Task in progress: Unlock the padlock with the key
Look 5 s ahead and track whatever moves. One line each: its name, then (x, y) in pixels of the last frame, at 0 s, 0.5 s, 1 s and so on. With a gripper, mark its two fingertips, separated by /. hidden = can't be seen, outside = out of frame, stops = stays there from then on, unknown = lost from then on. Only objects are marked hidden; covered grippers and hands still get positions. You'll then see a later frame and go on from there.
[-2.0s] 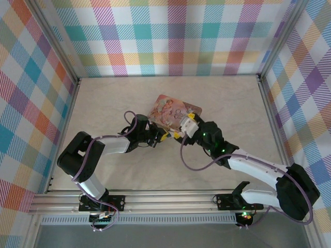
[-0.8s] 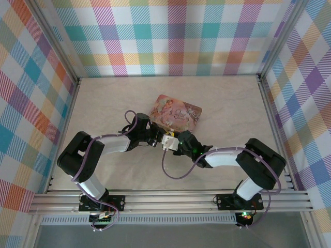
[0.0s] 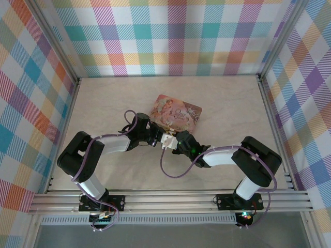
robot's left gripper: (167, 134)/(167, 134) (167, 134)/(167, 133) (168, 133)/(168, 133) (166, 137)/(168, 133) (157, 135)/(161, 128) (145, 120)/(154, 111) (149, 118)/(158, 111) (151, 118)/(159, 112) (150, 119)/(158, 113) (147, 125)/(155, 120) (146, 128)/(154, 122)
robot's right gripper: (171, 137)/(171, 136) (172, 136)/(172, 136) (171, 137)/(171, 137) (170, 139)/(171, 139) (174, 141)/(174, 141) (177, 141)/(177, 141) (178, 143)/(178, 143) (179, 142)/(179, 142) (180, 141)/(185, 141) (180, 131)/(186, 131) (180, 133)/(186, 132)

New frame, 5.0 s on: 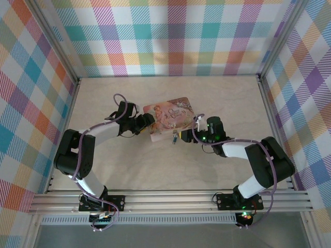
small blue padlock: (175, 138) (175, 138) (174, 138) (173, 138) (172, 137) (172, 135) (173, 134) (175, 134) (176, 133) stops
small silver key: (174, 143) (174, 143) (173, 143) (172, 142) (171, 140) (170, 138) (172, 138) (173, 137) (175, 137) stops
robot's right gripper: (180, 133)/(186, 132) (175, 140)/(180, 137) (175, 137)/(178, 136) (174, 135)/(177, 134) (174, 134)/(176, 133) (174, 132)/(175, 132) (177, 131)/(177, 131) (179, 131)/(179, 131) (180, 130)/(180, 130) stops

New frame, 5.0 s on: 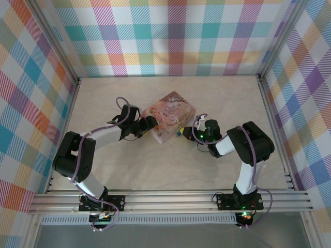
small blue padlock: (179, 133) (179, 133) (180, 130) (183, 127) (188, 135) (192, 150) (195, 158) stops
small silver key: (177, 137) (177, 137) (178, 134) (181, 131) (186, 138) (190, 154) (192, 162) stops
robot's left gripper: (148, 131)/(156, 125) (148, 131)/(156, 125) (148, 131)/(156, 125) (147, 131)/(156, 125) (139, 130)/(152, 122) (126, 120)/(141, 112) (123, 121)/(139, 114) (122, 122)/(138, 115) (121, 122)/(137, 115) (120, 121)/(136, 114) (117, 115)/(134, 108)
robot's right gripper: (182, 130)/(182, 130) (182, 129)/(182, 129) (184, 127)/(184, 127) (187, 124)/(187, 124) (191, 130)/(191, 130) (194, 147)/(194, 147) (196, 155)/(196, 155) (194, 154)/(194, 154) (193, 154)/(195, 155) (196, 144)/(203, 146) (209, 123)/(227, 124)

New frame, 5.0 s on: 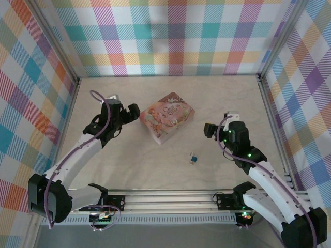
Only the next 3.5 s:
robot's left gripper: (117, 115)/(134, 108) (111, 113)/(129, 106) (109, 114)/(127, 107) (104, 116)/(122, 109) (94, 123)/(112, 116) (94, 123)/(112, 118) (102, 127)/(120, 125) (101, 124)/(119, 121)
robot's right gripper: (208, 124)/(227, 124) (224, 122)/(243, 124) (220, 121)/(238, 122) (222, 117)/(239, 118) stops

